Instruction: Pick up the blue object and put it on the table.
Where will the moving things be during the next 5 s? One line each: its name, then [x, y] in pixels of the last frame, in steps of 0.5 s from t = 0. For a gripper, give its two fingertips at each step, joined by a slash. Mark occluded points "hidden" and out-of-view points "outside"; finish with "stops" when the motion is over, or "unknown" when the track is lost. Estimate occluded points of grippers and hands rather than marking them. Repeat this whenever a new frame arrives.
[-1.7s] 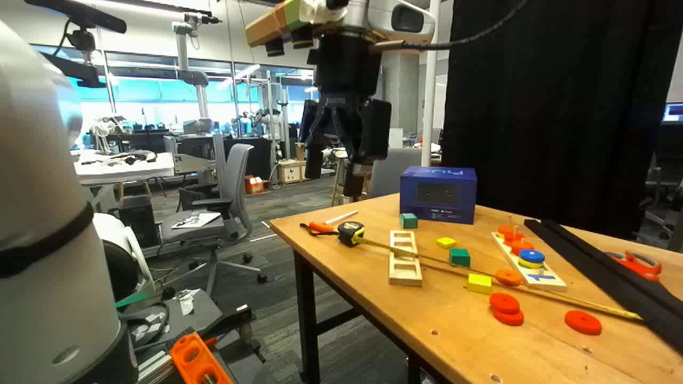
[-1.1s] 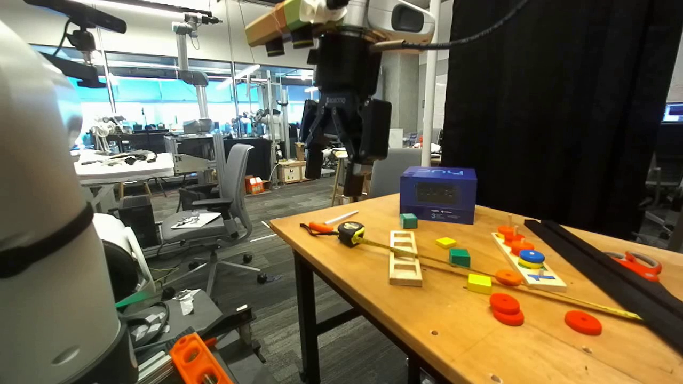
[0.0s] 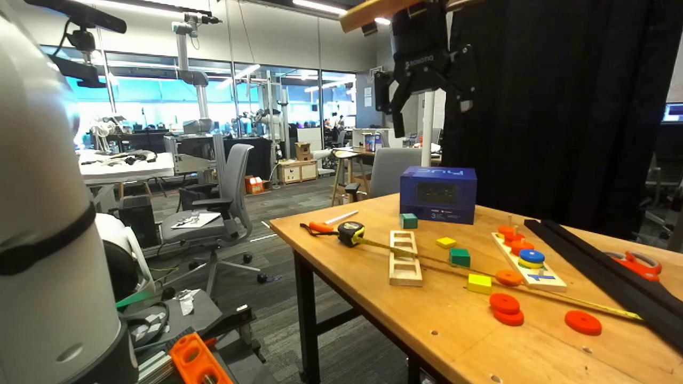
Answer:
blue ring: [531, 257] [531, 257] [531, 257] [531, 257] [531, 257] [531, 257] [531, 257] [531, 257] [538, 257] [546, 256] [548, 254]
wooden peg board: [528, 262] [528, 262] [528, 262] [528, 262] [528, 262] [528, 262] [528, 262] [528, 262] [534, 262] [541, 262] [543, 262]
yellow ring: [530, 262] [530, 262] [530, 262] [530, 262] [530, 262] [530, 262] [530, 262] [530, 262] [537, 262] [544, 261] [546, 261]
gripper: [461, 129]/[405, 137] [502, 172]/[446, 178] [512, 211]/[460, 216] [534, 231]/[483, 236] [556, 246]/[504, 252] [575, 250]/[522, 255] [572, 248]/[522, 252] [569, 249]/[519, 252] [567, 252]/[524, 254] [557, 255]/[534, 256] [557, 255]/[535, 256]

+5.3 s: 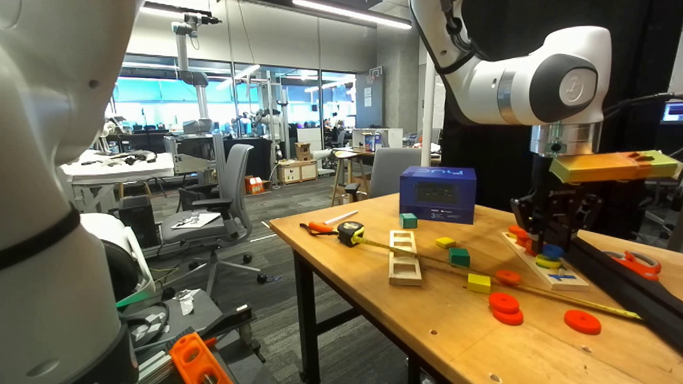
blue ring: [552, 251] [561, 248] [560, 261] [546, 292] [534, 318] [532, 324] stops
stack of two red rings: [506, 309] [506, 309] [506, 309] [503, 310] [496, 310] [492, 310] [482, 308] stops
gripper: [561, 250]/[539, 252] [575, 237]/[551, 239] [574, 259]/[545, 259] [556, 299]/[524, 294] [548, 321]/[514, 312] [548, 328]/[513, 318] [561, 337]/[501, 319] [598, 341]/[503, 311] [551, 242]/[456, 217] [448, 83]/[378, 97] [372, 14]/[316, 37]

